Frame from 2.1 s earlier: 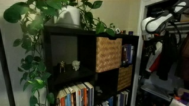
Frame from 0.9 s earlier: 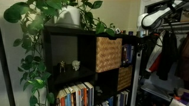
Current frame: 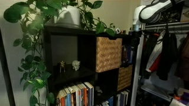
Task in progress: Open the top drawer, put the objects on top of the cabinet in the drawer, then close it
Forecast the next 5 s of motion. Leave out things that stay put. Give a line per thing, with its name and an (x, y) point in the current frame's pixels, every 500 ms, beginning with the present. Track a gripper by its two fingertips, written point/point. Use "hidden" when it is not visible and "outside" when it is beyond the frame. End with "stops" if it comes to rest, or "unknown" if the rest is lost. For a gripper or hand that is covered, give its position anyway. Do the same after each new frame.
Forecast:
gripper: (136, 49)/(133, 51) (131, 47)/(129, 49) (124, 42)/(124, 45) (118, 38)/(119, 42) (118, 38)/(119, 42) (114, 39)/(115, 43) (110, 38)/(112, 43) (109, 39)/(110, 44) (108, 41)/(110, 46) (108, 43)/(111, 47) (111, 43)/(115, 47)

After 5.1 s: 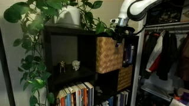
gripper: (112, 43)/(116, 47) (114, 43)/(118, 47) (113, 41)/(117, 44) (115, 32)/(116, 35) (119, 28)/(118, 31) (121, 26)/(120, 30) (120, 28)/(120, 32) (117, 31)/(118, 34) (117, 33)/(118, 35) (117, 33)/(117, 33) (115, 31)/(115, 31)

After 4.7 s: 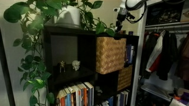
patterned rolled sock: (117, 30) (117, 28) (117, 31) (117, 36) (116, 38) hidden hidden hidden hidden hidden hidden
gripper: (116, 32)/(117, 32) (116, 31)/(116, 31) (115, 32)/(116, 32) (115, 37)/(115, 37) (114, 37)/(114, 38) (114, 35)/(115, 37) (115, 30)/(115, 32) (118, 28)/(117, 30) (117, 28)/(115, 30) (114, 30)/(112, 32) (113, 31)/(111, 33)

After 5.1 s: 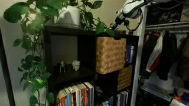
white rolled sock: (112, 30) (112, 30) (113, 29) (117, 30) (118, 32) (118, 35) (117, 39) hidden hidden hidden hidden
gripper: (112, 31)/(111, 33) (111, 32)/(111, 32) (114, 30)/(113, 30) (118, 30)/(118, 30) (121, 32)/(121, 32) (120, 36)/(120, 36) (117, 36)/(117, 38) (118, 33)/(118, 36) (121, 29)/(121, 32) (122, 28)/(121, 31) (122, 27)/(121, 30)

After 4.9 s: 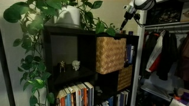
black and white striped sock: (117, 32) (117, 32) (117, 32) (117, 32) (117, 32) (118, 31) (119, 31) (120, 31) (119, 33) (119, 36) (119, 37)
gripper: (122, 28)/(121, 30) (122, 26)/(119, 28) (121, 29)/(118, 31) (120, 31)/(117, 33) (119, 32)/(118, 33) (120, 31)/(119, 32) (122, 30)/(121, 31) (121, 31)/(121, 32) (120, 36)/(121, 36) (119, 38)/(120, 38) (119, 35)/(120, 37)

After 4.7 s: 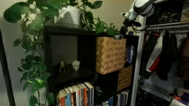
gripper: (119, 37)/(120, 38) (119, 32)/(120, 34) (120, 34)/(120, 35) (119, 37)/(119, 38) (118, 41)/(118, 41) (118, 41)/(118, 41) (118, 34)/(118, 35) (119, 32)/(118, 33) (119, 35)/(118, 35) (116, 38)/(116, 38) (117, 41)/(117, 41)

